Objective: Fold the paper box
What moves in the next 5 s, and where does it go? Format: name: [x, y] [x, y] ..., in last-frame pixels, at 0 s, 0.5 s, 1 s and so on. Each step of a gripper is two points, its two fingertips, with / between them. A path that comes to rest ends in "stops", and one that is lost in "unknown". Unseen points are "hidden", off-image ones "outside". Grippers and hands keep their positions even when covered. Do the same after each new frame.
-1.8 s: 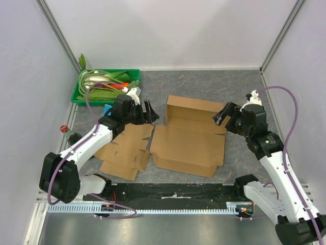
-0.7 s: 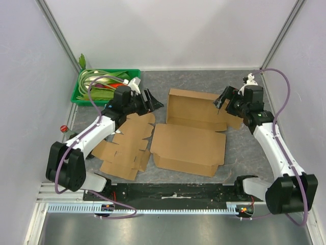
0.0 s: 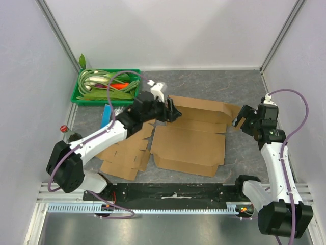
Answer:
robot's left gripper: [171, 111]/[180, 113] [168, 114]/[179, 115] [162, 110]/[169, 112] [168, 109]/[168, 109] [165, 107]/[165, 107] stops
robot's right gripper: [233, 121]/[248, 129] [227, 112]/[242, 116] [215, 108]/[228, 110] [215, 107]/[225, 110] [213, 111]/[213, 111] [210, 103]/[217, 109] [219, 129]/[226, 131] [219, 125]/[225, 126] [220, 125]/[228, 127] [219, 127]/[222, 127] [219, 124]/[225, 126]

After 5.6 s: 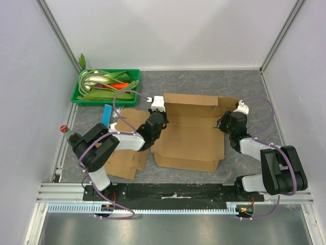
robot's left gripper: [164, 108]/[164, 108] [167, 109]/[167, 109] [165, 108]/[165, 108] [165, 108]/[165, 108] [157, 110]/[171, 111] [168, 128]/[171, 128] [209, 143]/[209, 143] [213, 147]/[213, 147] [213, 146]/[213, 146] [212, 145]/[212, 145] [213, 142]/[213, 142]
robot's right gripper: [218, 121]/[223, 122] [209, 122]/[214, 123] [210, 123]/[220, 126] [234, 99]/[249, 99] [225, 106]/[235, 100] [225, 105]/[232, 101] [229, 110]/[234, 107] [227, 113]/[231, 112] [224, 115]/[224, 115] stops

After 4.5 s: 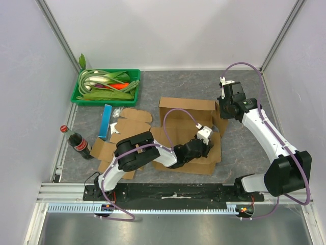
robot's left gripper: [212, 144]/[213, 144] [213, 142]/[213, 142] [211, 143]/[211, 143] [202, 144]/[204, 146] [191, 92]/[197, 95] [196, 91]/[200, 93] [194, 96]/[197, 98] [192, 99]/[195, 100] [191, 98]/[194, 99] [191, 99]/[194, 101] [191, 101]/[194, 102]
robot's right gripper: [223, 115]/[223, 115] [224, 112]/[224, 112] [218, 118]/[220, 118] [214, 120]/[220, 121] [208, 127]/[217, 127] [203, 123]/[210, 123] [195, 118]/[202, 118] [216, 118]/[228, 118] [210, 128]/[221, 123] [205, 120]/[211, 115] [203, 116]/[206, 114]

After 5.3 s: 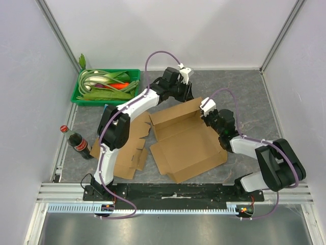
brown cardboard box: [187, 140] [186, 139] [187, 139] [187, 137] [186, 136] [185, 136] [185, 136] [184, 135] [191, 143] stops
robot's left gripper: [191, 99]/[194, 101] [193, 99]/[195, 99] [194, 101]/[195, 101] [192, 99]/[193, 99] [189, 98]/[191, 98] [186, 103]/[188, 103] [189, 108]/[190, 108] [188, 107]/[189, 107] [191, 111]/[192, 111] [191, 111]/[191, 111] [193, 113]/[194, 113]
robot's right gripper: [202, 111]/[203, 110] [202, 108]/[202, 108] [200, 109]/[204, 107] [199, 106]/[199, 106] [195, 104]/[200, 102] [194, 106]/[199, 104] [195, 103]/[195, 103] [193, 102]/[196, 102] [196, 109]/[204, 107] stops

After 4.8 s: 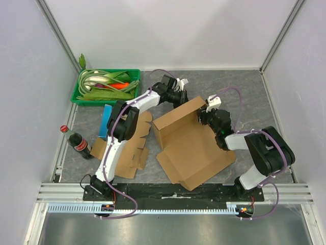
brown cardboard box: [193, 143] [190, 141] [189, 140] [190, 143] [195, 148] [195, 148] [195, 148] [192, 144] [188, 139] [187, 134] [184, 130]
robot's left gripper: [193, 112]/[193, 112] [193, 113]/[194, 113] [195, 113]/[195, 113] [194, 114]/[195, 114] [187, 108]/[189, 107] [187, 106]/[189, 105] [183, 103]/[186, 104] [186, 144]/[189, 151] [197, 177]/[197, 185] [198, 183]/[198, 184] [204, 171]/[204, 171]
robot's right gripper: [197, 111]/[203, 109] [201, 107]/[206, 106] [201, 104]/[201, 104] [195, 110]/[206, 107] [200, 127]/[216, 125] [208, 141]/[224, 147] [220, 152]/[234, 162] [210, 129]/[223, 137] [238, 112]/[253, 121] [229, 132]/[243, 141] [216, 145]/[226, 154]

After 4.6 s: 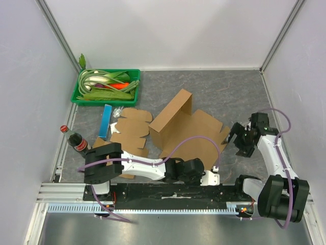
brown cardboard box: [187, 133] [183, 129] [181, 128] [177, 128] [174, 127] [182, 126] [190, 124] [199, 124] [202, 124] stops
robot's left gripper: [199, 180]/[199, 180] [205, 170]/[205, 170] [204, 151]/[207, 164] [198, 167]/[198, 172] [199, 162]/[199, 162] [209, 147]/[211, 159] [157, 101]/[166, 107] [128, 106]/[138, 103] [118, 113]/[126, 108] [117, 109]/[124, 106] [116, 110]/[120, 108]
robot's right gripper: [222, 143]/[235, 152] [213, 148]/[221, 154] [212, 132]/[220, 136] [212, 135]/[221, 140] [202, 139]/[211, 144] [206, 125]/[206, 125] [223, 110]/[223, 110] [220, 93]/[220, 93] [216, 95]/[216, 95] stops

